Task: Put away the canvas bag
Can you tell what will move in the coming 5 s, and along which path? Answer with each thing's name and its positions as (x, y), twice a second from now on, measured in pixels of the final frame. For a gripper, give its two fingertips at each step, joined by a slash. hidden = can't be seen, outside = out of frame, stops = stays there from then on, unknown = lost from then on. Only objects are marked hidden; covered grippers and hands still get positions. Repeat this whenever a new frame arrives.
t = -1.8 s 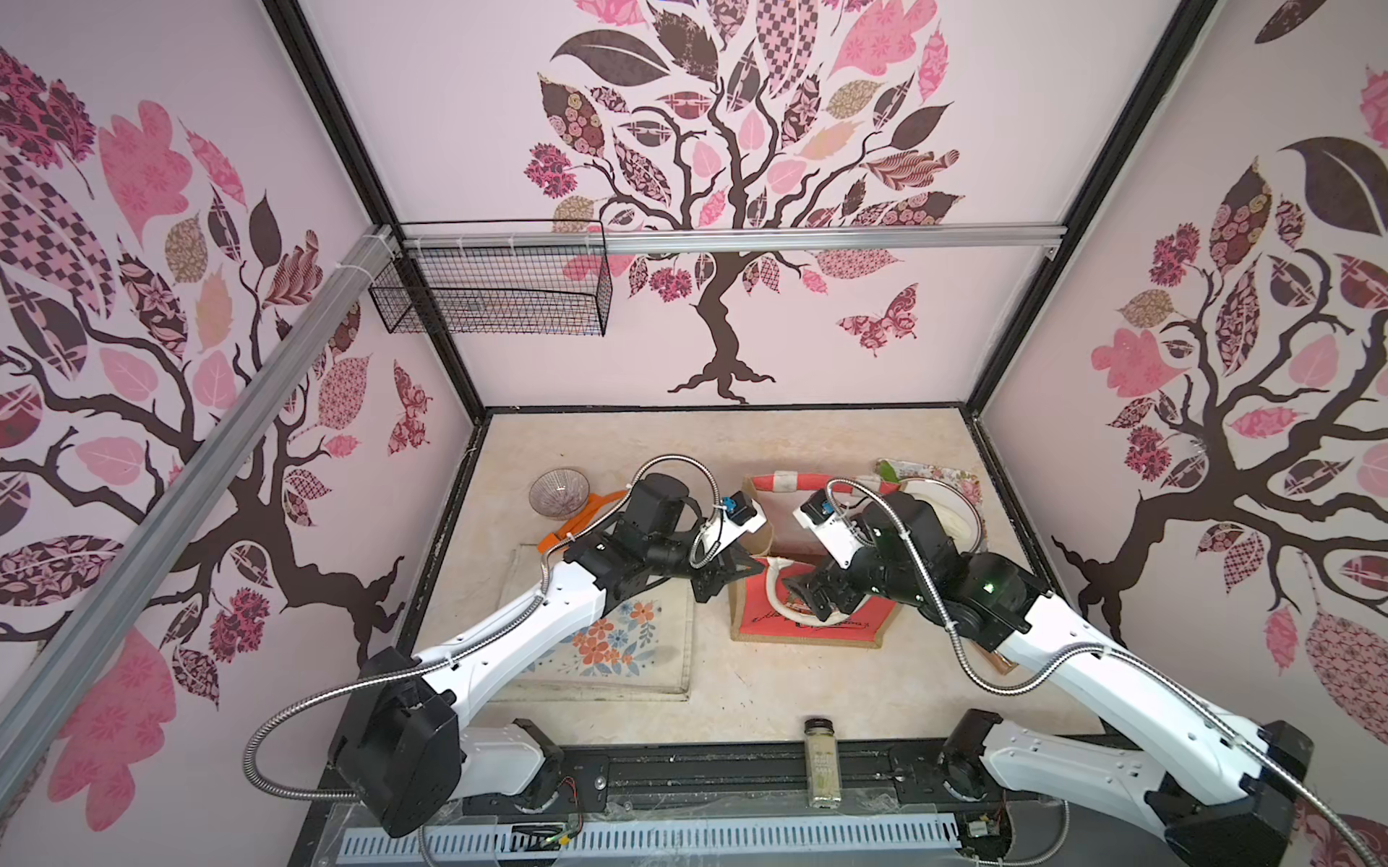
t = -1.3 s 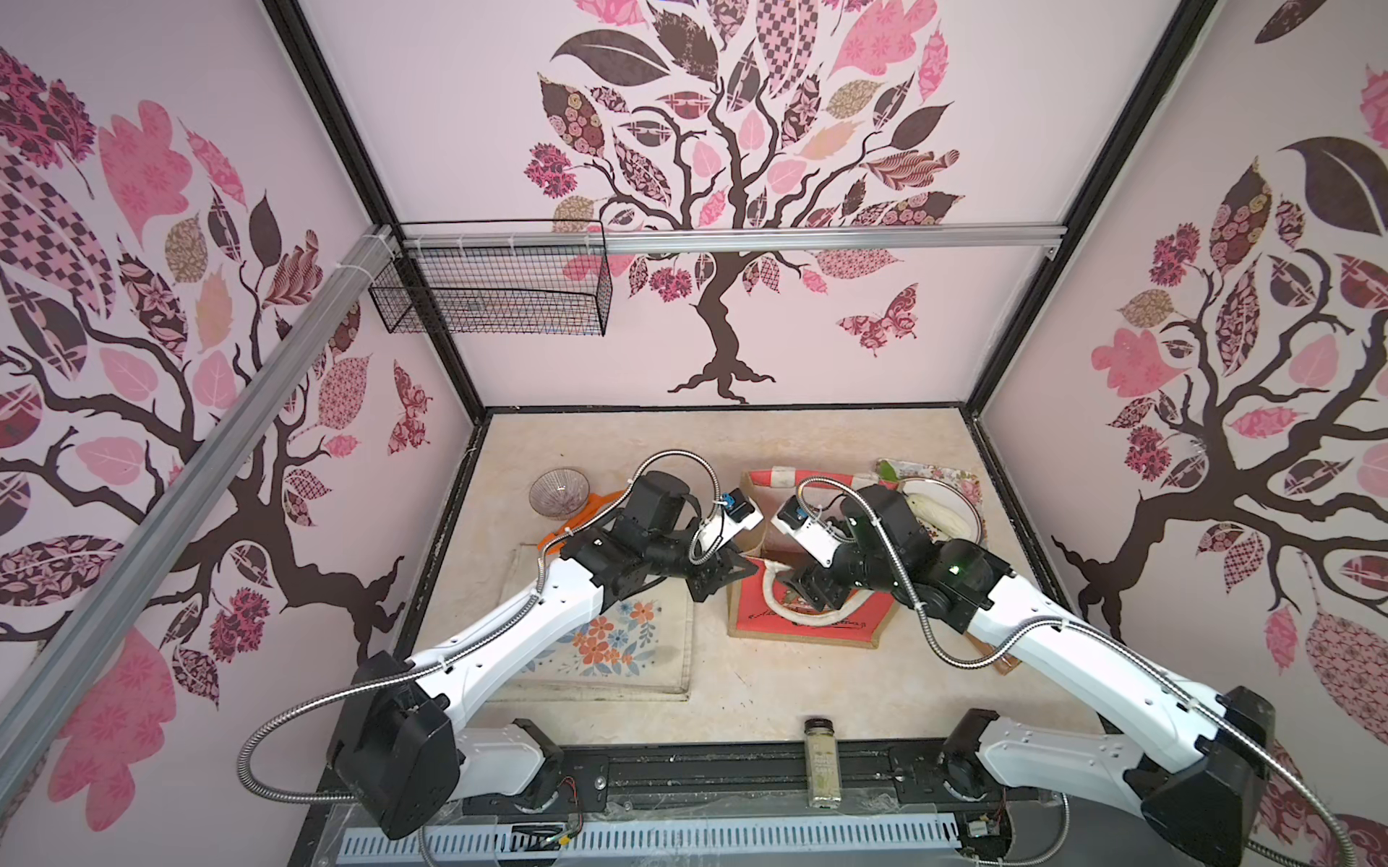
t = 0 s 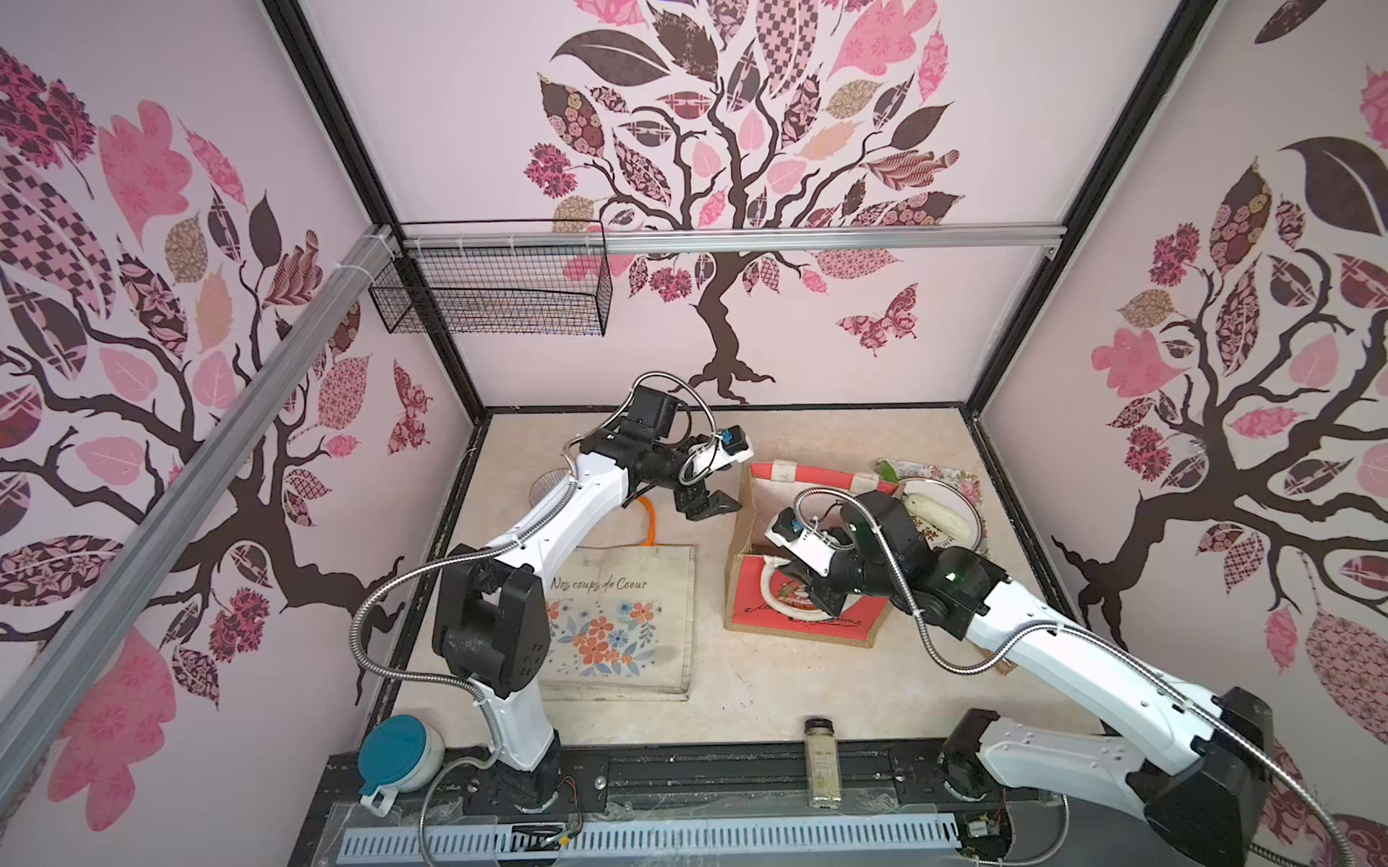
red Christmas canvas bag: (809, 555) (809, 564) (807, 559) (798, 564) (796, 564) (793, 565) (792, 567) (792, 569) (789, 580) (785, 601) (784, 602)
robot's left gripper: (729, 466)/(738, 505) (770, 493)/(771, 530) (764, 511)/(764, 513) (746, 507)/(753, 529) (742, 531)/(756, 559) (727, 526)/(740, 545) (737, 540)/(739, 543) (737, 545)/(739, 548) (738, 554)/(740, 557) (729, 553)/(730, 557) (728, 549)/(729, 552)
robot's right gripper: (780, 575)/(781, 571) (781, 576)/(782, 572) (788, 562)/(790, 558) (781, 552)/(782, 550) (776, 555)/(777, 553) (759, 561)/(773, 538) (765, 562)/(786, 535) (802, 541)/(850, 503) (786, 569)/(819, 518) (748, 577)/(759, 526) (753, 556)/(753, 553)

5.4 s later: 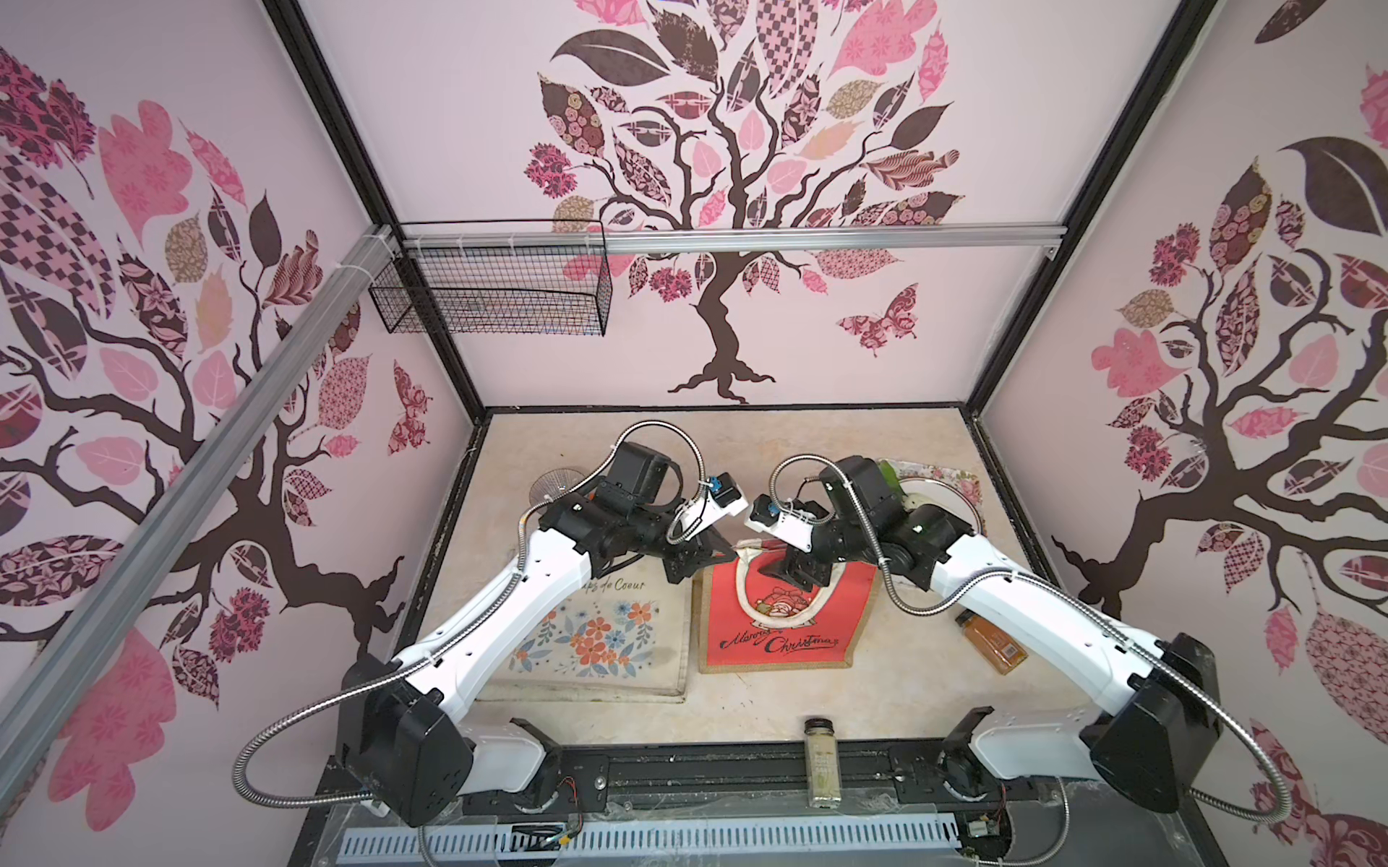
robot's left gripper: (732, 551)/(733, 555) (731, 547)/(733, 550) (735, 513)/(756, 568) (762, 475)/(781, 528) (794, 498)/(808, 544) (799, 518)/(808, 557) (796, 540)/(804, 573) (808, 544)/(811, 560) (789, 541)/(790, 542) (780, 535)/(780, 537) (776, 521)/(776, 523)
robot's right gripper: (763, 574)/(771, 532) (784, 551)/(784, 549) (781, 566)/(795, 522) (789, 535)/(827, 489) (822, 564)/(871, 535) (816, 590)/(850, 563) (824, 585)/(837, 573) (819, 579)/(822, 576) (819, 559)/(864, 524) (814, 545)/(845, 501) (810, 556)/(825, 528)

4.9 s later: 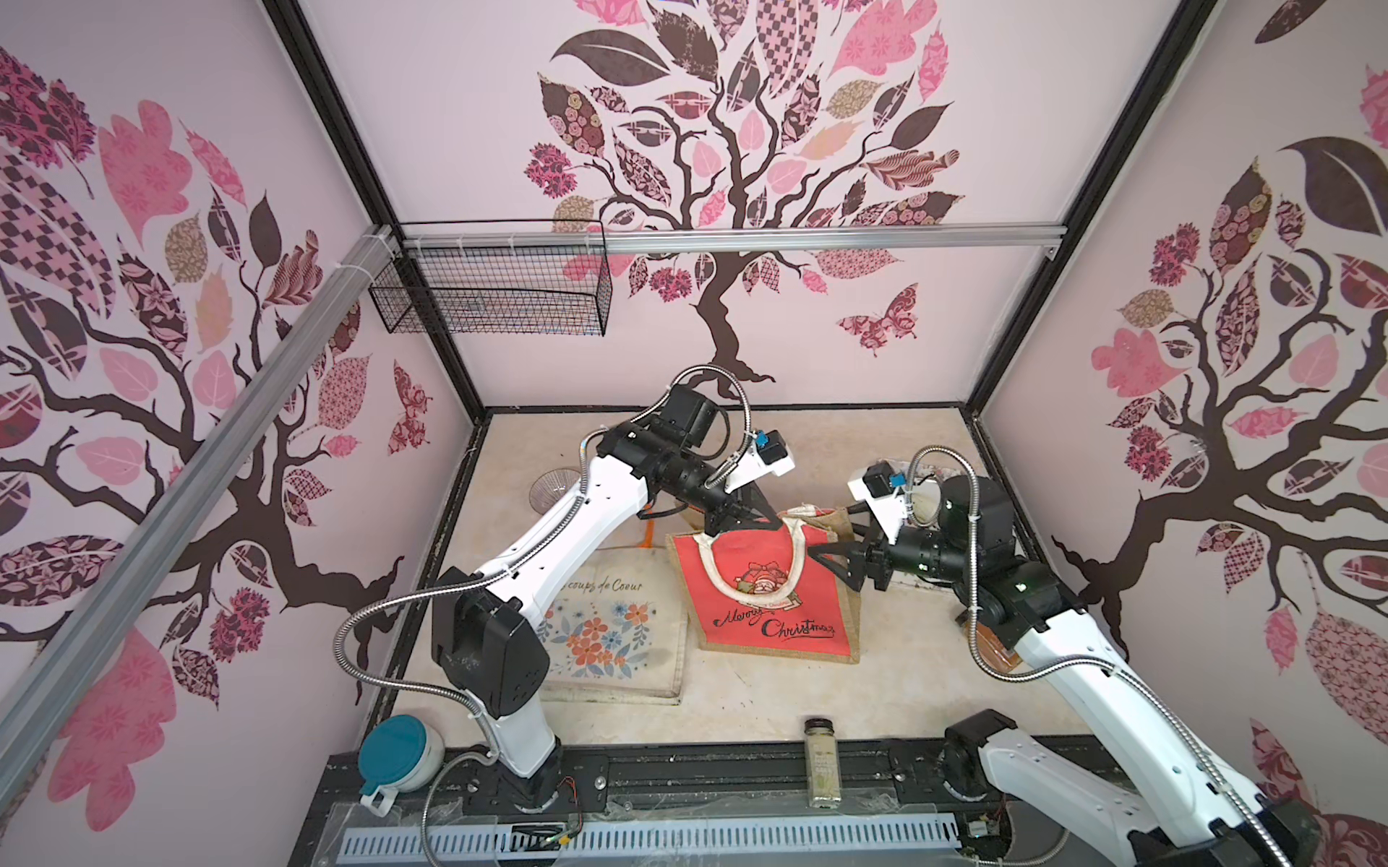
red Christmas canvas bag: (766, 585) (779, 585) (766, 600) (769, 586) (766, 564) (762, 555) (755, 533) (750, 540) (747, 553) (743, 564) (743, 564)
robot's left gripper: (777, 522)/(778, 523) (778, 505)/(783, 534) (802, 523)/(803, 556) (800, 537)/(800, 542) (783, 503)/(783, 508) (781, 497)/(782, 502) (767, 476)/(770, 481) (766, 489)/(768, 493) (763, 493)/(766, 498) (760, 502)/(762, 506) (758, 509)/(760, 514)
robot's right gripper: (808, 559)/(826, 524) (817, 546)/(819, 542) (813, 559)/(814, 555) (812, 556)/(827, 528) (811, 549)/(817, 535) (805, 563)/(831, 524) (819, 585)/(844, 561) (801, 594)/(815, 575) (805, 583)/(826, 560) (798, 586)/(827, 552) (794, 581)/(821, 547)

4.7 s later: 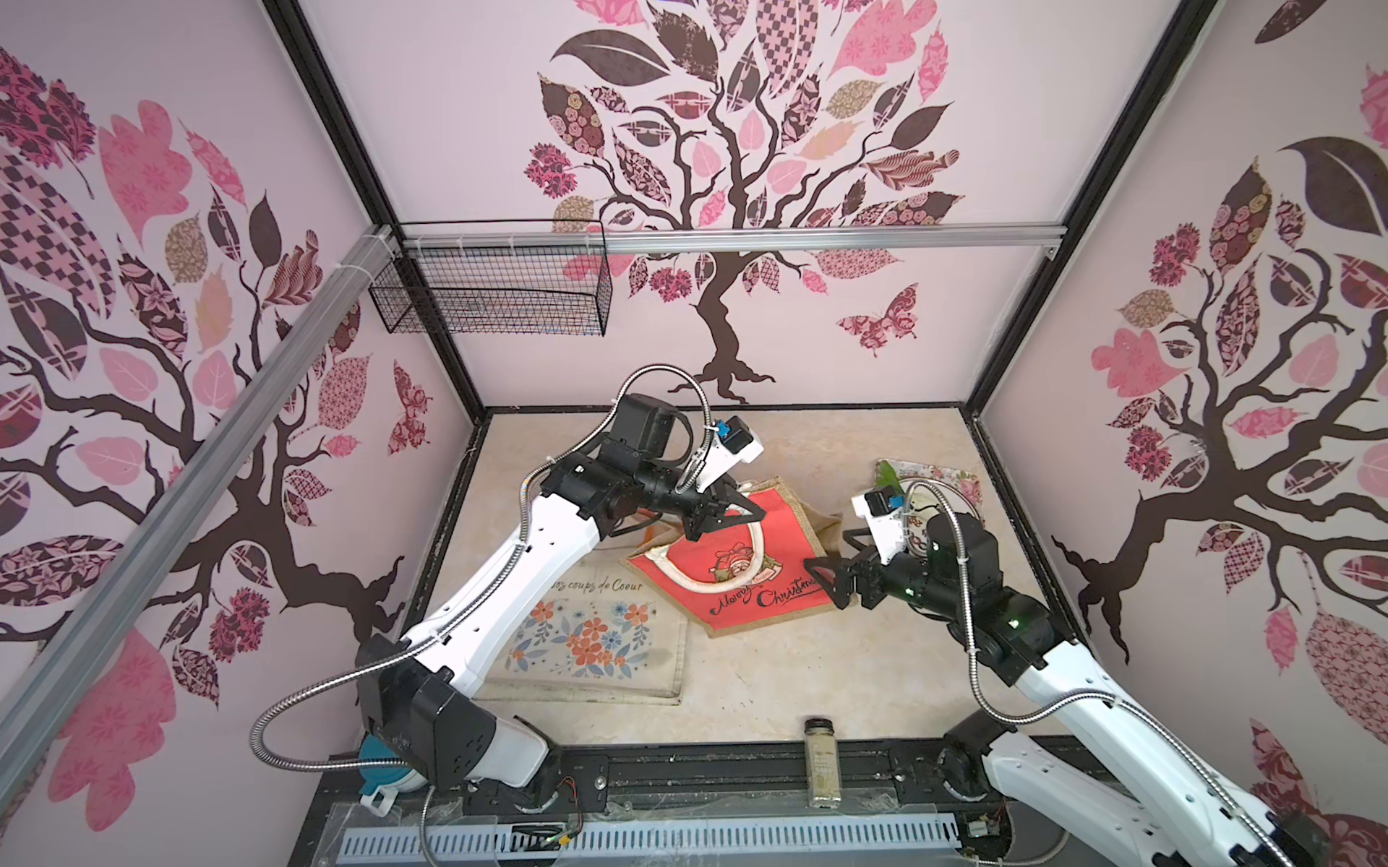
robot's right gripper: (804, 572)/(841, 540) (794, 585)/(820, 550) (804, 591)/(837, 564) (806, 576)/(806, 576) (818, 573)/(854, 533) (787, 553)/(812, 509) (797, 555)/(799, 550) (797, 562)/(798, 561) (801, 572)/(802, 571) (796, 592)/(816, 570) (801, 581)/(803, 580)

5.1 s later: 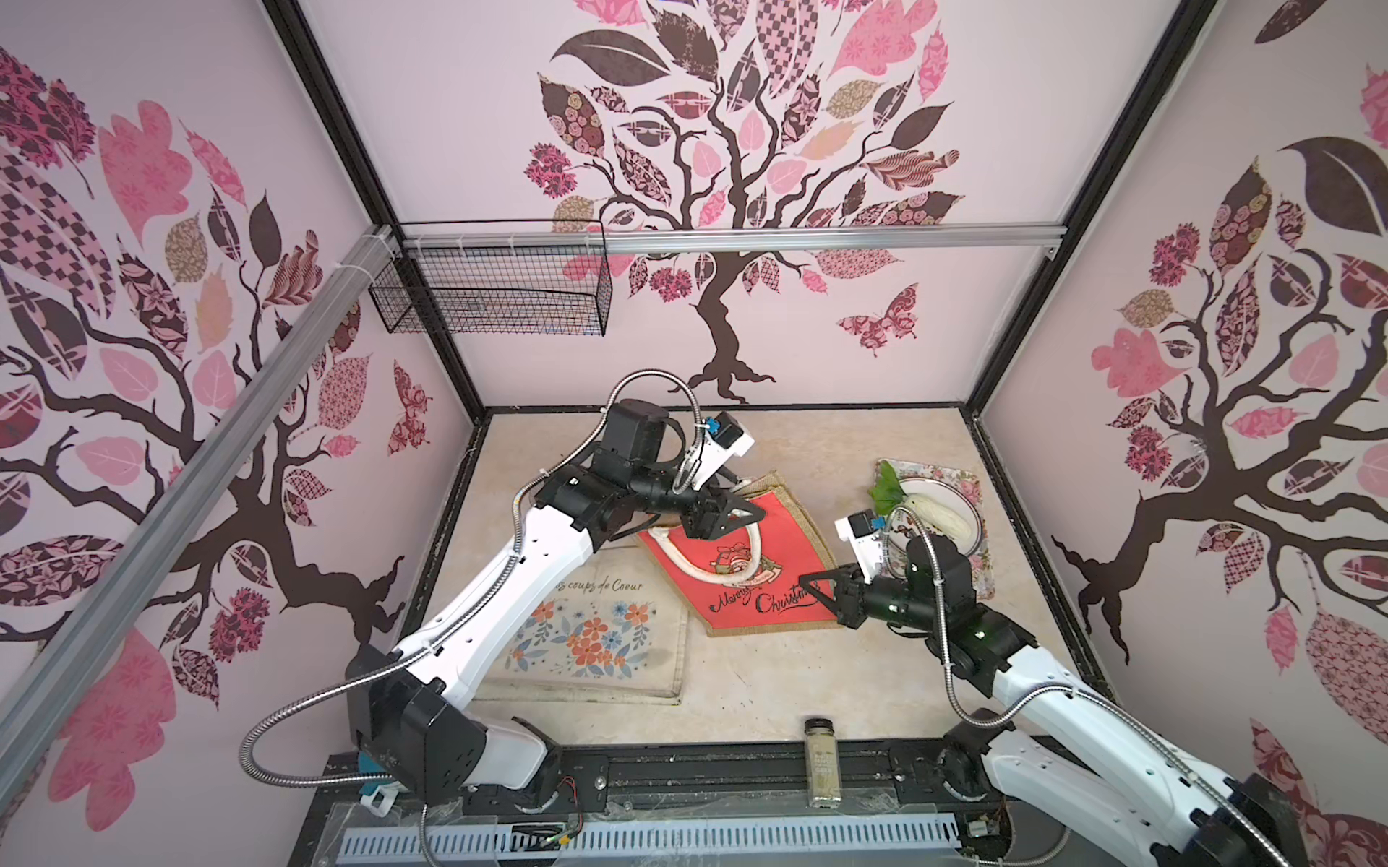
red Christmas canvas bag: (744, 559) (768, 531) (775, 526) (778, 529) (777, 537) (778, 545) stops
robot's left gripper: (749, 490)/(762, 515) (717, 454)/(757, 494) (678, 516)/(721, 517) (698, 543)/(731, 539) (710, 556)/(727, 553) (715, 574)/(726, 572) (699, 575)/(719, 572) (726, 553)/(728, 553) (743, 572)/(744, 572) (729, 595)/(730, 594) (730, 602)/(731, 601)
robot's right gripper: (801, 585)/(802, 583) (815, 571)/(817, 571) (822, 561)/(824, 561) (818, 565)/(832, 567) (814, 566)/(841, 567) (820, 564)/(853, 564) (825, 570)/(867, 572) (812, 570)/(852, 567) (792, 587)/(820, 581) (806, 610)/(814, 609) (831, 605)/(836, 606)

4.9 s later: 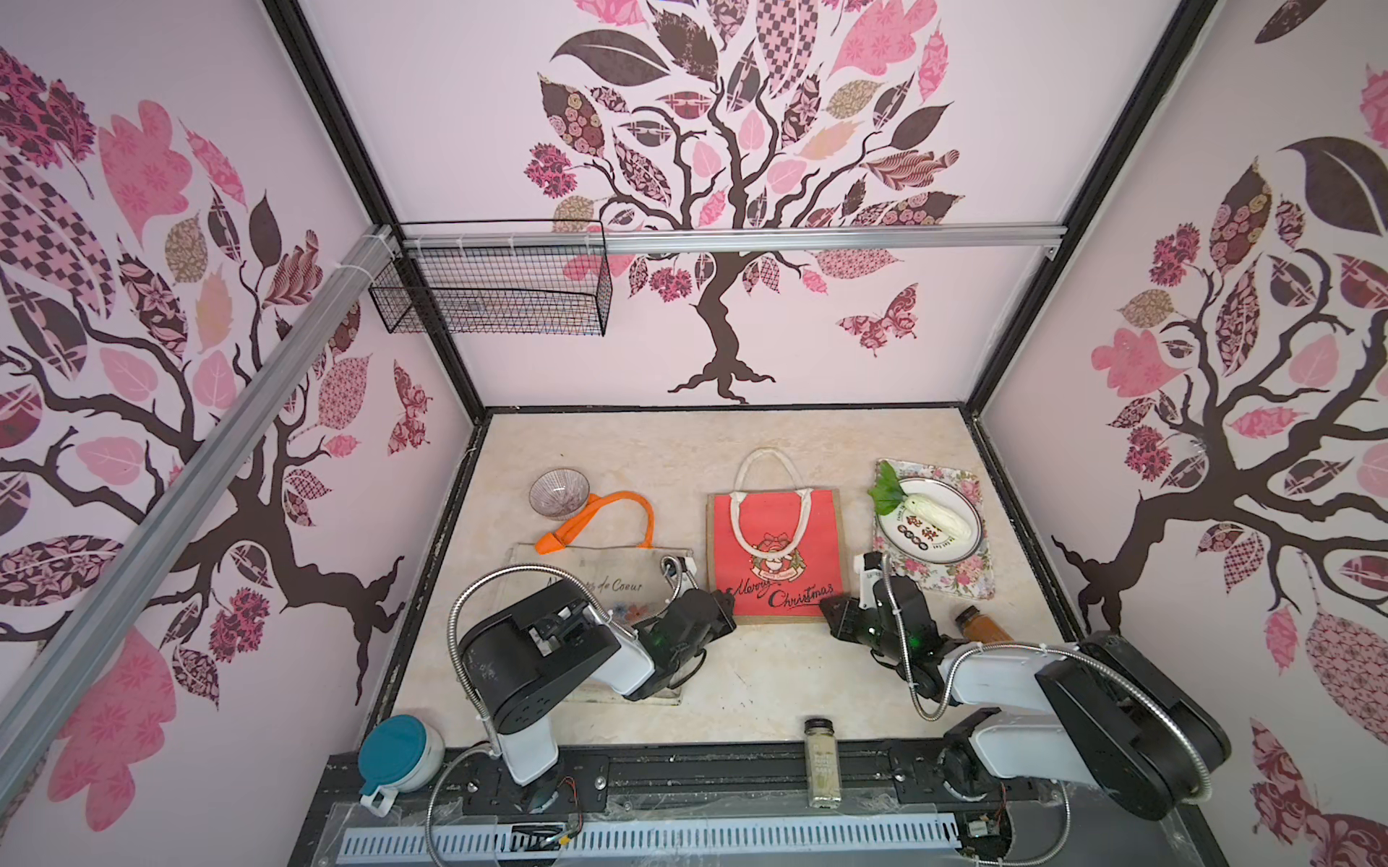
robot's left gripper: (730, 601)/(731, 600) (730, 601)/(731, 600) (764, 551)/(768, 550) (741, 573)/(747, 573) (728, 586)/(731, 585) (726, 583)/(729, 582) (734, 538)/(743, 536) (745, 578)/(746, 577) (748, 616)/(751, 615) (727, 559)/(754, 551) (736, 564)/(767, 548)
robot's right gripper: (824, 606)/(829, 607) (841, 604)/(844, 605) (811, 576)/(818, 575) (784, 588)/(790, 586) (814, 595)/(815, 595) (837, 588)/(837, 588) (824, 554)/(828, 554) (811, 590)/(817, 590) (814, 627)/(820, 626) (795, 590)/(828, 584) (800, 580)/(828, 576)

